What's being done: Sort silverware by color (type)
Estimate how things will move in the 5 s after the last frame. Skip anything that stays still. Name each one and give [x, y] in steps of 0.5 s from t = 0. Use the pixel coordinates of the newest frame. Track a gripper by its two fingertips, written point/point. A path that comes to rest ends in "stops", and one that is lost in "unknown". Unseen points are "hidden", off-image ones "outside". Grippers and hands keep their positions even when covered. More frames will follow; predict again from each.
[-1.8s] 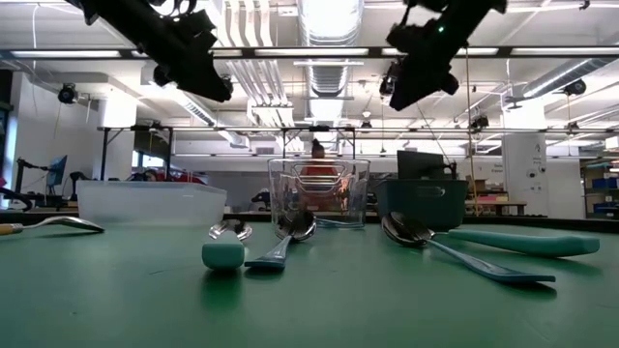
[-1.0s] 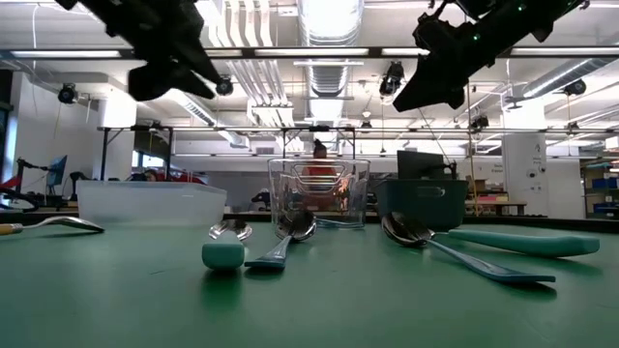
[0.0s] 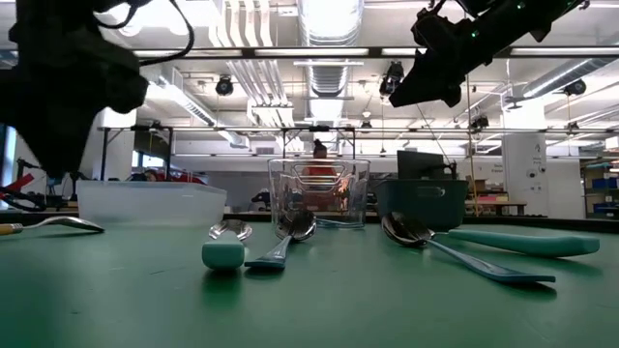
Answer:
robot's left gripper: [60, 176]/[72, 170] [19, 185]/[31, 183] outside [10, 192]/[27, 177] [153, 202]/[169, 182] [221, 183]/[223, 169] [243, 167]/[229, 166] [260, 159]/[226, 174] [250, 222]/[206, 244] [241, 234]/[207, 249] [225, 213]/[199, 222]

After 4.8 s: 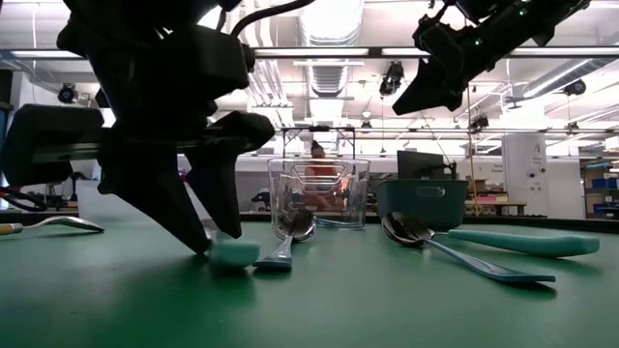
spoon with thick teal handle: [227, 245] [225, 245] [222, 245] [222, 245] [222, 245] [222, 245] [222, 245] [222, 245] [222, 243] [267, 170] [297, 102]
spoon with thin blue handle: [286, 242] [286, 242] [286, 242] [286, 242] [286, 242] [286, 242] [286, 242] [286, 242] [300, 242] [309, 242] [309, 242]
robot's left gripper: [231, 236]/[206, 246] [209, 172]/[184, 178] [172, 50]/[157, 42] [149, 5]/outside outside outside outside outside outside outside [171, 2]/outside
robot's right gripper: [392, 110]/[393, 113] [377, 73]/[379, 78] [359, 66]/[360, 74] [299, 63]/[303, 74] [241, 107]/[251, 115] [206, 168]/[220, 173] [209, 195]/[240, 201] [194, 242]/[237, 244] [215, 262]/[224, 262] [219, 194]/[225, 194] [284, 54]/[288, 55]

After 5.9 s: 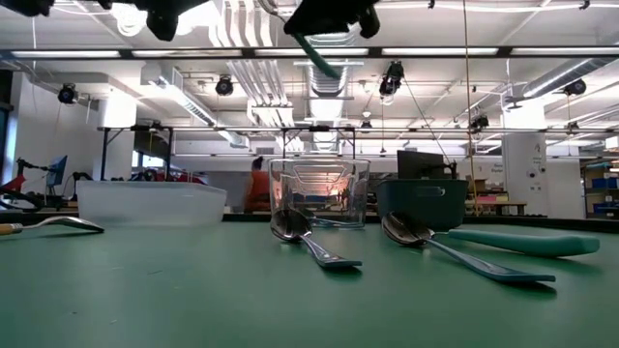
spoon with thick teal handle: [302, 42] [289, 62] [282, 65] [284, 69] [283, 72] [247, 99] [213, 124] [202, 145] [192, 164] [192, 175] [190, 180]
robot's left gripper: outside [239, 37]/[243, 25] [266, 35]/[272, 22] [273, 32]/[273, 32] [277, 37]/[277, 37] [251, 60]/[251, 60] [223, 94]/[224, 94] [214, 123]/[214, 123] [207, 148]/[207, 148] [208, 162]/[208, 162] [206, 168]/[206, 168]
robot's right gripper: [288, 35]/[290, 36] [286, 57]/[288, 58] [270, 57]/[273, 56] [278, 66]/[283, 66] [276, 71]/[290, 68] [288, 70]/[305, 65] [310, 84]/[325, 79] [311, 90]/[321, 93] [312, 95]/[322, 98] [314, 100]/[323, 103] [314, 100]/[323, 103]

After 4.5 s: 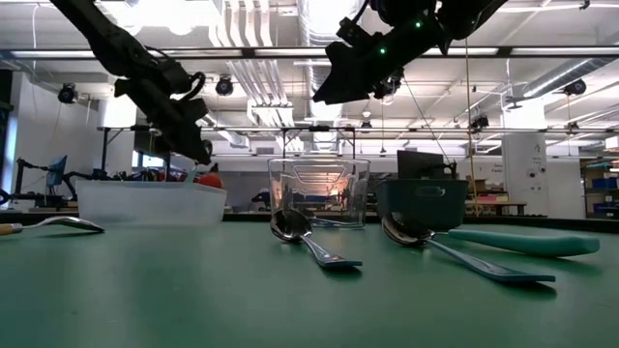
spoon with thick teal handle: [192, 175] [190, 180] [184, 181] [178, 183] [176, 184] [173, 185] [173, 185] [173, 185] [172, 185] [172, 186] hidden
robot's left gripper: [208, 162]/[208, 162] [206, 168]/[206, 168] [201, 171]/[202, 171] [195, 175]/[195, 175] [195, 175]/[195, 175] [192, 178]/[192, 177] [191, 178]/[192, 178] [190, 179]/[191, 179] [190, 179]/[191, 179] stops

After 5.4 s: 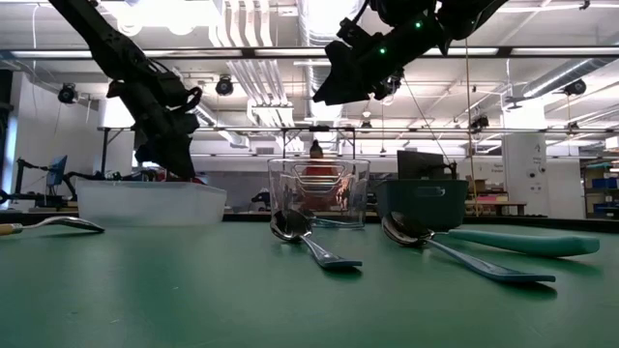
spoon with thin blue handle: [457, 253] [457, 253] [457, 253] [457, 253] [457, 253] [457, 253] [457, 253] [457, 253] [452, 253] [442, 252] [429, 233]
robot's left gripper: [188, 178]/[192, 176] [218, 137]/[220, 134] [233, 109]/[234, 105] [237, 78]/[236, 73] [240, 67]/[240, 62] [241, 61]/[240, 55] stops
robot's right gripper: [314, 100]/[324, 104] [316, 108]/[327, 113] [313, 97]/[324, 105] [316, 73]/[328, 88] [321, 42]/[337, 68] [326, 98]/[353, 128] [410, 188]/[449, 205] [422, 243]/[462, 251] [413, 263]/[450, 259] [397, 256]/[408, 255] [394, 247]/[395, 247]

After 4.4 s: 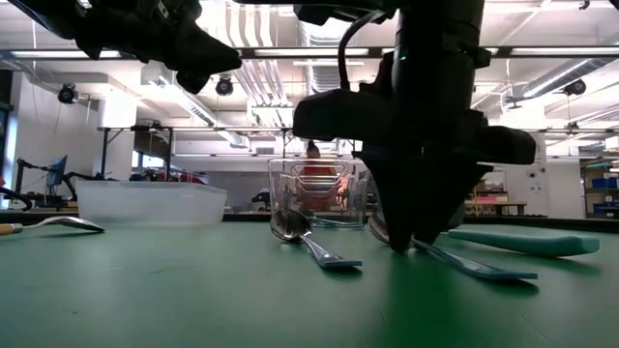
spoon with thin blue handle: [442, 252] [440, 249] [387, 169] [347, 152] [308, 134] [302, 132] [307, 149] [312, 171] [320, 184] [323, 189] [324, 190]
robot's left gripper: [239, 63]/[237, 57] [239, 63]/[237, 57] [238, 38]/[235, 34] [234, 34]/[232, 32] [230, 50]/[230, 49] [231, 61]/[232, 60] [230, 64]/[231, 64] [230, 72]/[231, 72] stops
robot's right gripper: [397, 257]/[414, 256] [396, 254]/[397, 254] [361, 172]/[361, 172] [285, 119]/[285, 119] [284, 121]/[284, 122] [289, 117]/[289, 117] [300, 137]/[300, 137] [302, 163]/[302, 163] [309, 180]/[309, 180] [315, 185]/[315, 185] [315, 185]/[315, 185]

